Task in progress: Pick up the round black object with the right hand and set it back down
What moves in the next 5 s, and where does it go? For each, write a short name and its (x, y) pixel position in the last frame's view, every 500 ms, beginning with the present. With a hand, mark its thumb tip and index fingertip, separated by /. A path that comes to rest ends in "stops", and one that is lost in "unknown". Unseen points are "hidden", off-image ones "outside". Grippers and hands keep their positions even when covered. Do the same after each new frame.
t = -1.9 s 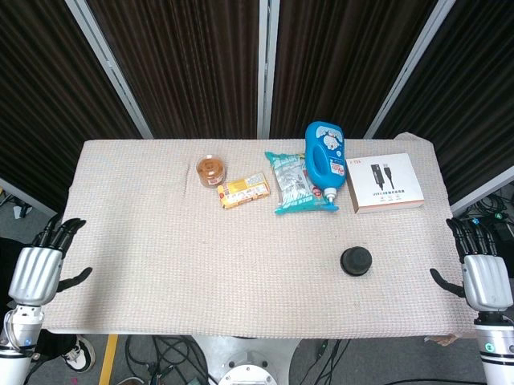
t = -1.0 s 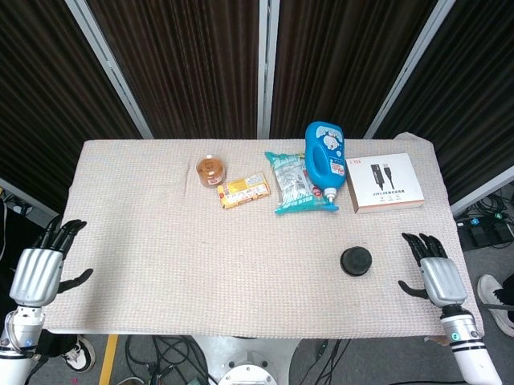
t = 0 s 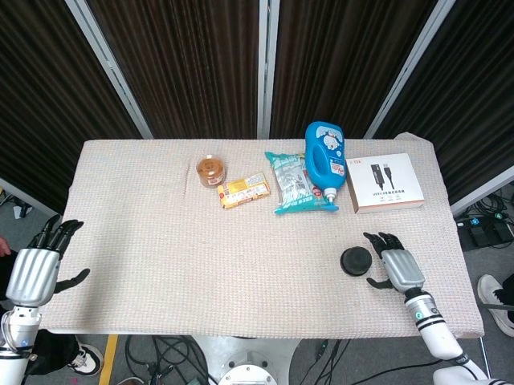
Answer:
black dice cup cover: (357, 261) (357, 261) (357, 261) (357, 260) (358, 255) (362, 233) (357, 215) (351, 211) (409, 194) (377, 219) (333, 226)
black dice cup base with dice: (356, 261) (356, 261) (356, 261) (356, 261) (357, 255) (361, 234) (355, 216) (349, 212) (406, 194) (376, 219) (333, 227)
right robot hand: (367, 279)/(364, 233) (362, 279)/(357, 234) (357, 278)/(352, 234) (354, 276)/(351, 232) (356, 270)/(353, 230) (358, 251)/(359, 212) (353, 236)/(355, 193) (347, 231)/(350, 189) (390, 212)/(409, 173) (375, 236)/(373, 200) (335, 244)/(326, 208)

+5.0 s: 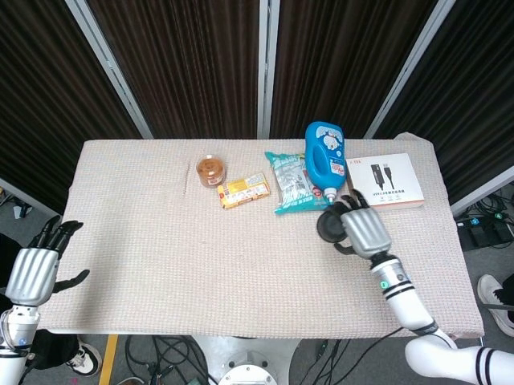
black dice cup cover: (333, 226) (323, 222) (315, 228) (358, 222) (328, 226) (316, 235) (316, 238) (370, 241) (341, 247) (330, 252) (331, 253)
black dice cup base with dice: (333, 227) (322, 223) (314, 229) (358, 223) (327, 226) (316, 235) (316, 239) (369, 242) (340, 247) (329, 252) (330, 254)
right robot hand: (335, 244)/(326, 208) (324, 240)/(317, 203) (315, 246)/(309, 210) (356, 240)/(354, 203) (328, 244)/(323, 207) (317, 252)/(309, 217) (319, 255)/(309, 221) (370, 257)/(365, 224) (341, 262)/(334, 230) (332, 268)/(321, 231) (334, 267)/(322, 227)

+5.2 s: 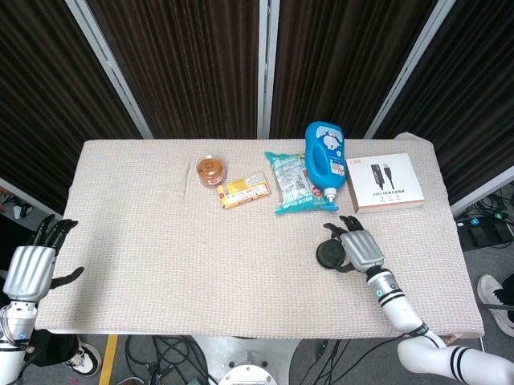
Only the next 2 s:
black dice cup cover: (331, 253) (330, 246) (366, 237) (373, 249) (366, 249)
right robot hand: (334, 265)/(324, 225) (332, 259)/(326, 227) (368, 251)/(365, 221) (374, 261)/(372, 233) (376, 261)/(377, 209)

